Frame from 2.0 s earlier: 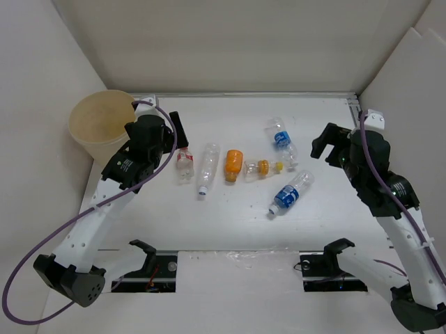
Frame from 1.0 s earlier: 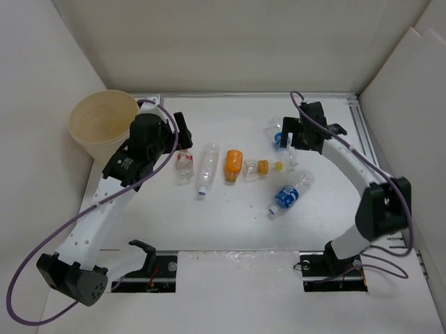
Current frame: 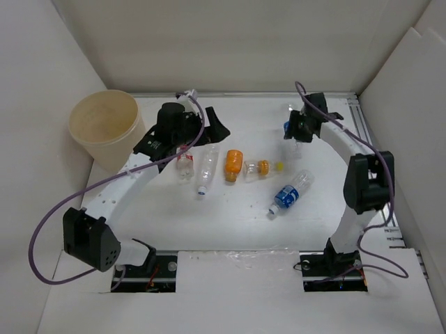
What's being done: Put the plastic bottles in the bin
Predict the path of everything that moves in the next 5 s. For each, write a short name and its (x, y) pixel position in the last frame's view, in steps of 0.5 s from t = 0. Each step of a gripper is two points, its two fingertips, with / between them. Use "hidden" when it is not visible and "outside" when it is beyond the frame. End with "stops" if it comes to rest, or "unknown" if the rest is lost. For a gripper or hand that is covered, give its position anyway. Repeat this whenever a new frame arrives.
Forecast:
blue-label water bottle: (293, 130) (257, 115) (246, 113) (178, 87) (109, 107) (106, 129) hidden hidden hidden hidden hidden
orange bottle: (233, 165) (233, 165) (233, 165) (233, 165) (233, 165) (233, 165) (233, 165) (233, 165) (238, 163) (239, 164) (242, 156)
robot's left gripper: (208, 135)/(229, 132) (249, 117)/(259, 117) (250, 110)/(251, 110) (182, 73)/(189, 69) (80, 106)/(86, 96) (74, 122)/(90, 97) (128, 98)/(153, 83) (144, 98)/(170, 87) (146, 98)/(171, 87) (146, 98)/(171, 87) (154, 102)/(178, 92)
robot's right gripper: (285, 138)/(295, 140) (249, 128)/(256, 126) (236, 131)/(244, 127) (245, 137)/(259, 134) (245, 146)/(261, 143) (245, 157)/(266, 153) (232, 165)/(254, 162) (226, 157)/(247, 156) (233, 153)/(250, 154) (233, 159)/(250, 159) (235, 148)/(252, 150)

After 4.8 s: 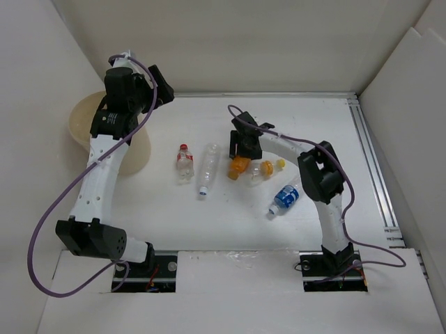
orange bottle: (240, 164) (247, 136) (245, 120) (234, 119) (225, 120) (213, 104) (141, 95) hidden hidden hidden hidden
clear unlabeled bottle: (209, 168) (209, 168) (209, 168) (209, 168) (209, 168) (209, 168) (209, 168) (209, 168) (209, 168) (223, 167) (240, 158)
robot's left gripper: (147, 100)/(172, 89) (187, 106)/(205, 103) (220, 123)/(226, 126) (228, 123)/(229, 132) (228, 123)/(230, 129) (226, 116)/(228, 118) (136, 82)/(147, 72) (90, 127)/(105, 103) (97, 116)/(117, 95) (157, 93)/(181, 86) (205, 130)/(219, 128)
robot's right gripper: (234, 157)/(251, 158) (240, 127)/(257, 128) (238, 95)/(252, 92) (227, 105)/(239, 99) (212, 111)/(223, 104) (211, 107)/(223, 99) (257, 111)/(274, 113) (225, 138)/(246, 138) (207, 139)/(229, 142) (212, 155)/(218, 156) (252, 124)/(260, 127)

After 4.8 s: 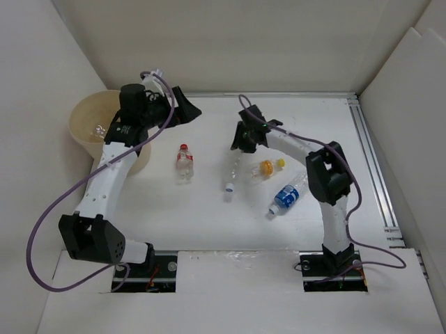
clear unlabeled bottle: (236, 165) (245, 149) (253, 135) (191, 125) (113, 113) (111, 127) (118, 127) hidden (117, 134) stops
red-capped bottle: (185, 164) (185, 164) (185, 164) (185, 164) (185, 164) (185, 163) (187, 161) (193, 159) (261, 117) (247, 114) (238, 109)
robot's left gripper: (181, 116)/(201, 111) (237, 135)/(247, 138) (266, 134)/(268, 135) (208, 91)/(215, 88) (89, 97)/(98, 87) (79, 125)/(97, 102) (100, 123)/(121, 104) (131, 127)/(150, 116) (203, 136)/(216, 135) (235, 126)/(246, 129) (249, 130)/(254, 131)
robot's right gripper: (233, 148)/(241, 151) (254, 103)/(260, 105) (247, 105)/(249, 104) (271, 103)/(280, 106) (231, 131)/(247, 130) (184, 157)/(204, 152) (177, 156)/(197, 152) (184, 160)/(196, 159) (251, 113)/(262, 117) (235, 111)/(244, 112) (227, 111)/(235, 112)

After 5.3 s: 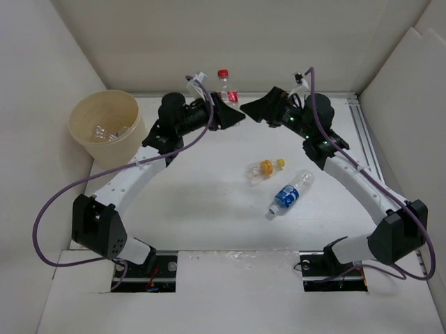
red-capped bottle: (228, 98) (94, 85) (117, 126) (117, 130) hidden hidden hidden hidden hidden (116, 131) (116, 131)
yellow-capped bottle with orange label: (265, 169) (265, 169) (265, 169) (265, 169) (263, 168) (256, 148) (227, 126) (207, 121) (201, 110) (109, 86) (121, 121)
robot's left gripper: (235, 114)/(243, 114) (115, 98)/(124, 86) (104, 121)/(119, 99) (108, 107)/(129, 89) (136, 104)/(157, 93) (176, 111)/(195, 104) (200, 124)/(214, 122) (208, 124)/(216, 124) (209, 121)/(213, 121) (117, 93)/(126, 83) (96, 114)/(114, 93)
robot's right gripper: (241, 106)/(254, 109) (271, 115)/(288, 120) (261, 139)/(282, 146) (264, 145)/(281, 160) (263, 159)/(277, 174) (257, 148)/(267, 158) (224, 110)/(233, 114) (199, 110)/(207, 111) (193, 98)/(204, 98) (251, 107)/(272, 112) (286, 156)/(308, 168)

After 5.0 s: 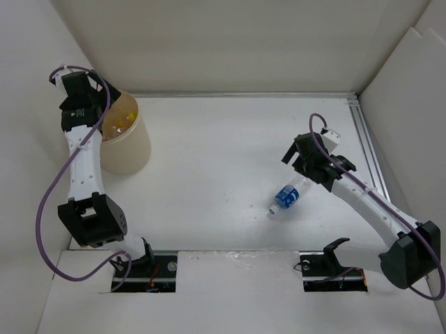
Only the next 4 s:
blue-label water bottle: (291, 192) (291, 192) (293, 175) (272, 132) (248, 133) (151, 78) (105, 87) (110, 105) (117, 122)
robot's left gripper: (96, 113)/(115, 92) (197, 104)/(223, 102) (227, 133)/(247, 135) (252, 144)/(259, 148) (266, 146)/(268, 148) (161, 83)/(168, 77) (86, 102)/(104, 80) (92, 107)/(113, 87) (119, 148)/(144, 137)
robot's right gripper: (288, 158)/(310, 170) (298, 176)/(314, 190) (299, 161)/(306, 167) (268, 111)/(274, 113) (245, 112)/(259, 113) (273, 106)/(290, 111) (271, 115)/(288, 118) (279, 112)/(305, 115) (329, 123)/(360, 129)

